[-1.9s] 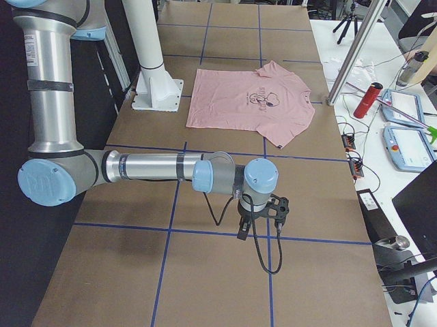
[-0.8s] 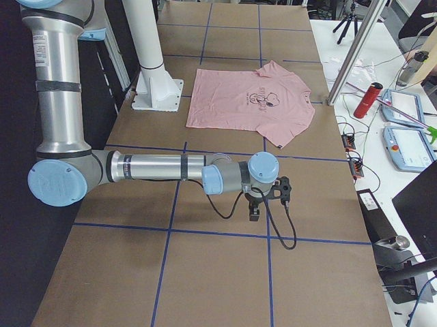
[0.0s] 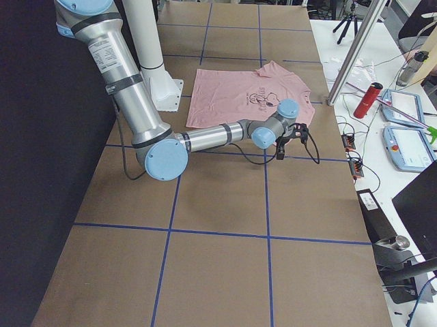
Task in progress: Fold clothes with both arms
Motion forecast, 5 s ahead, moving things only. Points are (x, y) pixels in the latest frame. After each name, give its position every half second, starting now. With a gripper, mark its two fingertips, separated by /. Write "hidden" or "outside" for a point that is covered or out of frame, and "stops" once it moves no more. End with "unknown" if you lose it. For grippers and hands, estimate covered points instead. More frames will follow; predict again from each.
robot's left gripper: outside outside outside outside outside outside outside outside outside (267, 24)/(267, 27) (274, 49)/(274, 54)
robot's right gripper: (278, 142)/(279, 158) (282, 137)/(280, 148) (284, 141)/(282, 149) (284, 142)/(282, 150) (283, 145)/(282, 148) (285, 137)/(285, 137) (287, 118)/(287, 119) (286, 116)/(285, 119) (283, 102)/(281, 115) (284, 99)/(281, 114) (277, 104)/(273, 121)

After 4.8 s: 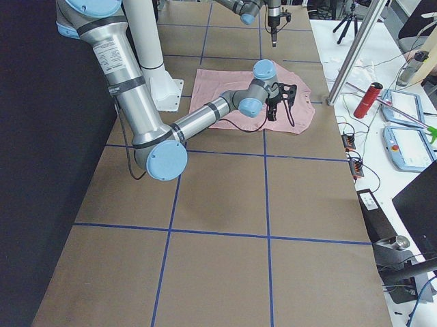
robot's left gripper: (273, 41)/(274, 46) (271, 57)/(272, 62) (271, 60)/(272, 64) (272, 61)/(272, 64) (273, 62)/(273, 62) (274, 66)/(274, 66) (277, 76)/(277, 76) (282, 79)/(282, 79) (283, 79)/(283, 80) (279, 74)/(281, 77) (264, 67)/(266, 68)
robot's right gripper: (279, 103)/(275, 119) (275, 105)/(271, 122) (274, 105)/(270, 122) (274, 106)/(270, 123) (274, 107)/(270, 123) (274, 107)/(270, 124) (274, 108)/(270, 125) (274, 108)/(270, 125) (273, 109)/(269, 125) (272, 106)/(268, 122) (258, 101)/(251, 116)

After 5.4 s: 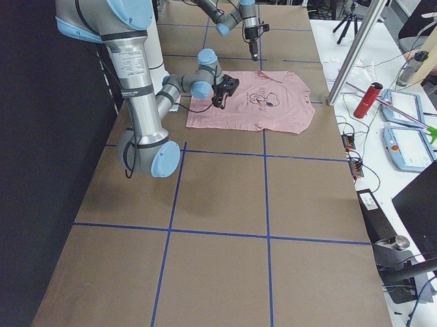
robot's left gripper: (255, 61)/(256, 62) (253, 59)/(255, 60) (252, 59)/(254, 60) (251, 58)/(254, 59) (252, 58)/(254, 59) (252, 58)/(254, 59) (252, 58)/(254, 59) (252, 59)/(254, 59) (230, 63)/(233, 65) (206, 65)/(210, 69) (199, 67)/(203, 72)
robot's right gripper: (231, 95)/(222, 108) (204, 106)/(195, 117) (197, 117)/(188, 127) (194, 122)/(187, 130) (193, 123)/(187, 129) (191, 123)/(187, 128) (190, 125)/(188, 127) (189, 123)/(189, 124) (189, 119)/(189, 119) stops

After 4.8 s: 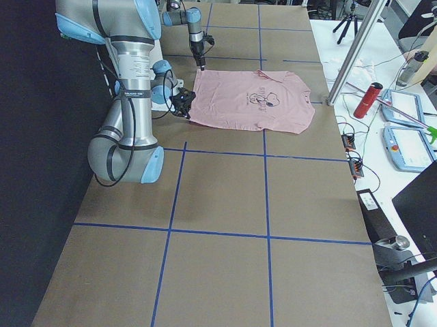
pink printed T-shirt: (250, 101) (250, 101) (250, 101) (249, 100) (245, 99) (241, 98) (247, 98) (257, 99) (265, 100) stops
robot's left gripper: (200, 67)/(203, 72) (199, 68)/(202, 72) (199, 69)/(201, 72) (199, 71)/(199, 71) (198, 67)/(198, 67) (190, 55)/(190, 55) (210, 53)/(211, 53) (244, 53)/(244, 53) (266, 50)/(266, 50) (274, 57)/(275, 57) (277, 63)/(277, 63)
robot's right gripper: (189, 119)/(189, 119) (189, 119)/(189, 119) (189, 119)/(189, 119) (190, 119)/(190, 119) (188, 116)/(188, 116) (182, 110)/(182, 111) (207, 102)/(207, 102) (245, 107)/(245, 107) (270, 113)/(269, 113) (282, 115)/(282, 115) (285, 124)/(285, 124)

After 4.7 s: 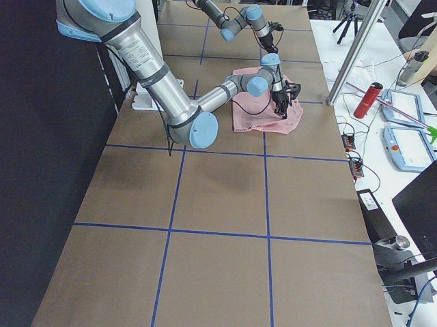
robot's right gripper: (285, 118)/(285, 118) (285, 126)/(285, 126) (285, 127)/(285, 127) (289, 117)/(284, 127) (267, 111)/(260, 125) (246, 119)/(238, 127) (240, 122)/(233, 130) (238, 124)/(232, 131) (236, 129)/(233, 132) (235, 128)/(235, 128) (233, 123)/(233, 123)

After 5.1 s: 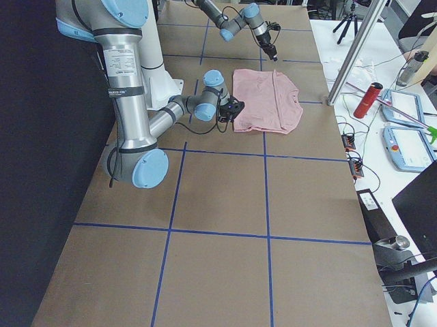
pink printed T-shirt: (266, 102) (266, 102) (266, 102) (266, 102) (267, 102) (257, 104) (239, 108) (221, 112) (215, 113) (212, 115) (208, 116)
robot's left gripper: (273, 60)/(276, 61) (273, 60)/(276, 61) (273, 60)/(276, 61) (273, 60)/(276, 61) (272, 59)/(275, 60) (271, 59)/(275, 60) (271, 59)/(275, 60) (271, 58)/(274, 59) (264, 57)/(268, 57) (240, 57)/(246, 58) (219, 71)/(224, 74)
robot's right gripper: (232, 121)/(232, 121) (234, 122)/(232, 125) (239, 122)/(231, 131) (241, 123)/(233, 131) (241, 125)/(236, 131) (239, 126)/(238, 126) (223, 118)/(222, 119) (179, 110)/(179, 110) (173, 113)/(170, 118) (206, 97)/(196, 110) (230, 88)/(220, 102)

